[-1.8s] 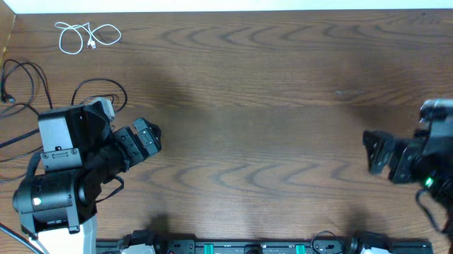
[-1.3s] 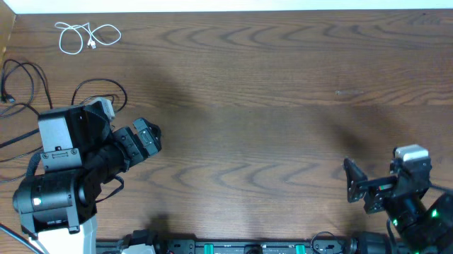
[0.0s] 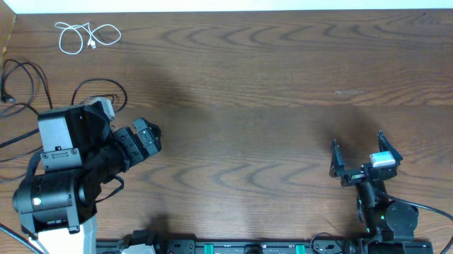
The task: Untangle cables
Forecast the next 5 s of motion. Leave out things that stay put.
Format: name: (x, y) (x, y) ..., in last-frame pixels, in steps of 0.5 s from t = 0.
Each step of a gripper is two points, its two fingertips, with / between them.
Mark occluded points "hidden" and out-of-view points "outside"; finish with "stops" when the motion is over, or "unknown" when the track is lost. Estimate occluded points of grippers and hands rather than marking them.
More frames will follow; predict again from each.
robot's left gripper: (124, 145)/(160, 129) (124, 145)/(160, 129) (124, 145)/(160, 129) (124, 145)/(160, 129) (124, 145)/(160, 129) (124, 145)/(160, 129) (124, 145)/(160, 129) (133, 139)/(171, 129) (140, 159)/(180, 167) (144, 145)/(184, 159) (145, 134)/(183, 147)

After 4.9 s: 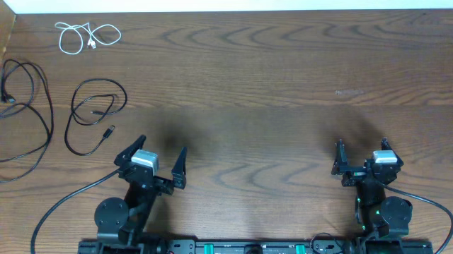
robot's left gripper: (146, 136)/(185, 149) (141, 134)/(180, 143) (138, 134)/(176, 140) (141, 141)/(177, 145) stops

